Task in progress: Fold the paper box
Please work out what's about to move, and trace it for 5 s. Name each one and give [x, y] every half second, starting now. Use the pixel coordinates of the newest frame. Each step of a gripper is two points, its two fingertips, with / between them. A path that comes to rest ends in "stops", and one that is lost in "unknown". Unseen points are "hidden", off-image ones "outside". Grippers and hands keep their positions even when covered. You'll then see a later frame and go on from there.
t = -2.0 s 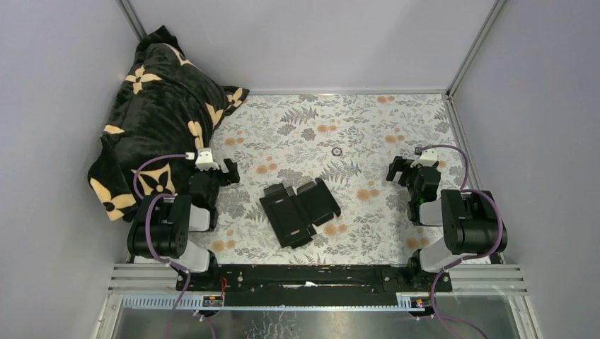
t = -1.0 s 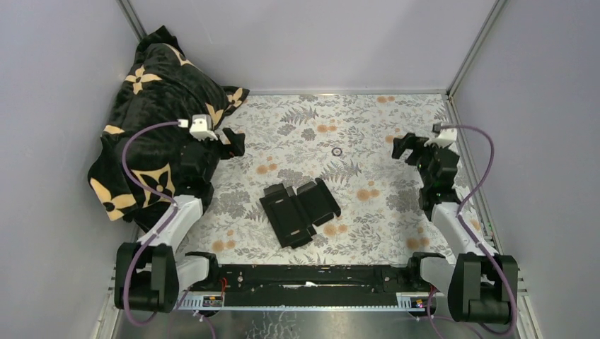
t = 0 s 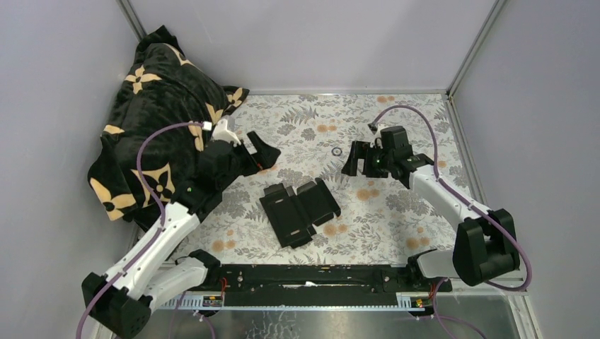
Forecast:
black paper box: [299, 213] [299, 213] [299, 213] [299, 213] [299, 213] [305, 211] [311, 207] stops
robot's left gripper: [259, 157]/[279, 150] [248, 190]/[268, 182] [244, 201]/[264, 191] [246, 210]/[264, 201] [250, 213]/[264, 205] [252, 211]/[267, 203] [263, 201]/[273, 196] [267, 203]/[273, 200] [264, 199]/[280, 192] [270, 200]/[275, 198] [271, 203]/[275, 201]
robot's right gripper: [343, 171]/[363, 172] [328, 191]/[345, 190] [324, 194]/[337, 192] [320, 197]/[330, 195] [326, 199]/[327, 199] [335, 206]/[335, 206] [341, 206]/[341, 206] [336, 203]/[351, 205] [344, 185]/[356, 185] [330, 198]/[337, 197] [329, 205]/[337, 203]

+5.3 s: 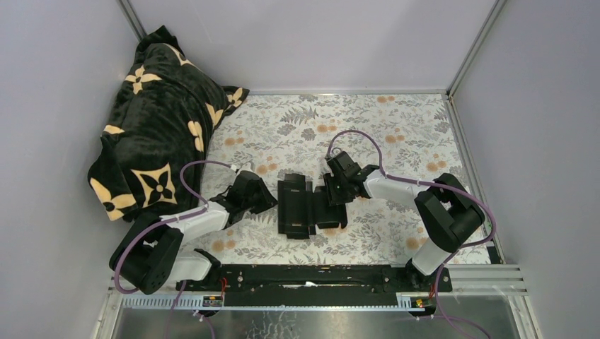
robot's left gripper: [273, 202]/[277, 201] [276, 197]/[280, 196] [279, 190]/[283, 189] [286, 191]/[290, 189] [291, 181]/[295, 180] [274, 187]/[274, 187] [266, 198]/[266, 198] [270, 193]/[270, 193] [272, 194]/[272, 194] [275, 193]/[275, 193] [281, 190]/[281, 190]

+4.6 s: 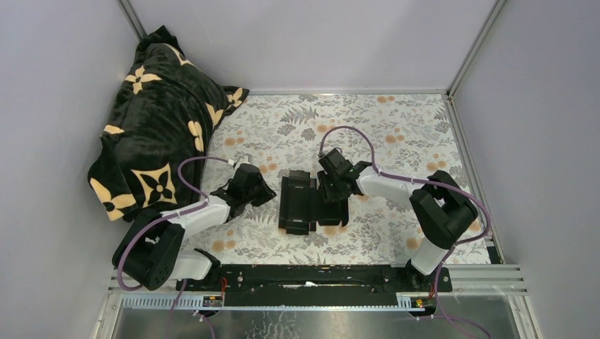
black paper box: [313, 202] [313, 199] [314, 199] [316, 200] [318, 201] [320, 201] [320, 201] [321, 201] [326, 201] [330, 200] [331, 200]
robot's left gripper: [276, 193]/[276, 193] [284, 189]/[284, 189] [288, 185]/[288, 185] [287, 183]/[287, 183] [287, 184]/[287, 184] [280, 189]/[291, 183] [285, 191]/[287, 191] [289, 189]/[290, 188] [300, 181]/[301, 181] [307, 184]/[309, 183] [308, 186]/[309, 185]

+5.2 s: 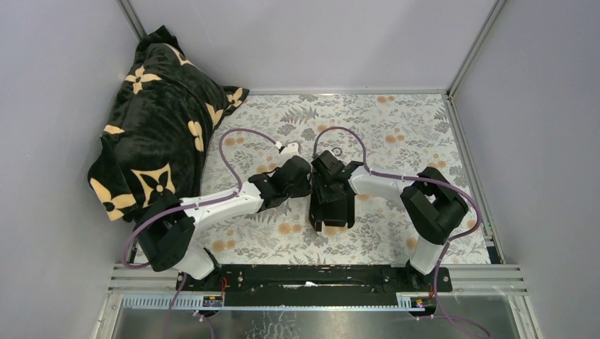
black paper box: [331, 200] [334, 204] [337, 207] [337, 207] [337, 207] [339, 207] [340, 208] [342, 206] [345, 204] [349, 201] [345, 204]
robot's left gripper: [308, 186]/[309, 186] [308, 188]/[310, 187] [297, 191]/[301, 191] [281, 204]/[288, 201] [281, 204]/[287, 201] [277, 206]/[282, 203] [276, 206]/[281, 203] [275, 206]/[280, 204] stops
robot's right gripper: [320, 201]/[330, 198] [318, 196]/[329, 193] [313, 185]/[323, 183] [305, 190]/[320, 186] [303, 190]/[317, 185] [309, 191]/[320, 186] [310, 190]/[319, 186] [313, 191]/[321, 187] [316, 193]/[322, 190] [319, 190]/[319, 190] [313, 187]/[314, 187]

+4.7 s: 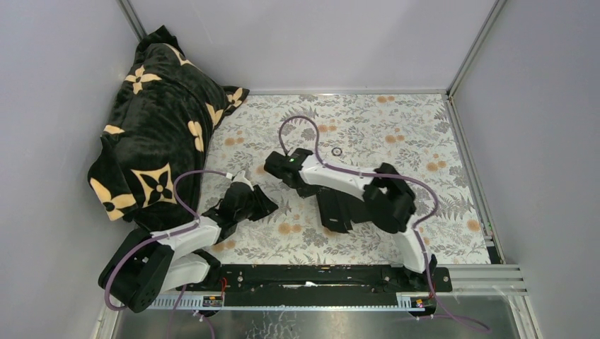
black paper box: [350, 201] [341, 207] [329, 210] [322, 213] stops
robot's left gripper: [273, 207]/[277, 205] [270, 206]/[275, 204] [269, 206]/[274, 203] [274, 205]/[278, 203] [286, 199]/[290, 198] [295, 207]/[300, 206] [295, 214]/[301, 213] [295, 218]/[301, 218] [297, 216]/[303, 216] stops
robot's right gripper: [318, 191]/[318, 191] [314, 193]/[314, 193] [303, 198]/[304, 198] [304, 201]/[305, 201] [299, 200]/[299, 200] [298, 200]/[298, 200] [292, 204]/[292, 205] stops

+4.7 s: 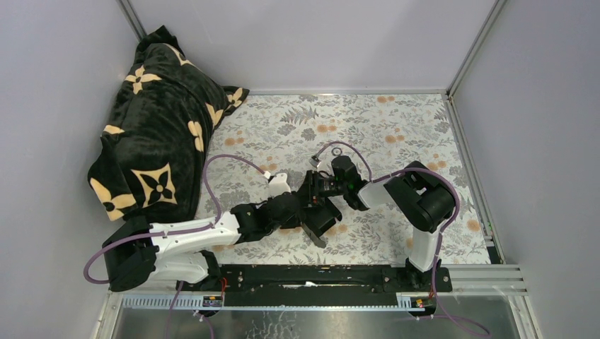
black paper box: [319, 214] [319, 214] [319, 214] [319, 214] [319, 214] [319, 214] [319, 214] [318, 212] [317, 207] [316, 203] [316, 200]
robot's left gripper: [298, 216]/[304, 215] [300, 215]/[306, 215] [300, 215]/[306, 215] [300, 215]/[306, 215] [300, 215]/[306, 215] [299, 215]/[306, 215] [300, 215]/[306, 215] [299, 215]/[306, 214] [296, 213]/[304, 213] [284, 209]/[297, 208] [280, 206]/[293, 205]
robot's right gripper: [288, 203]/[292, 206] [291, 205]/[297, 208] [300, 201]/[308, 203] [318, 196]/[328, 198] [327, 200]/[337, 201] [327, 201]/[335, 201] [327, 201]/[332, 201] [330, 205]/[334, 206] [335, 210]/[339, 210] [331, 201]/[339, 201] [326, 188]/[336, 187]

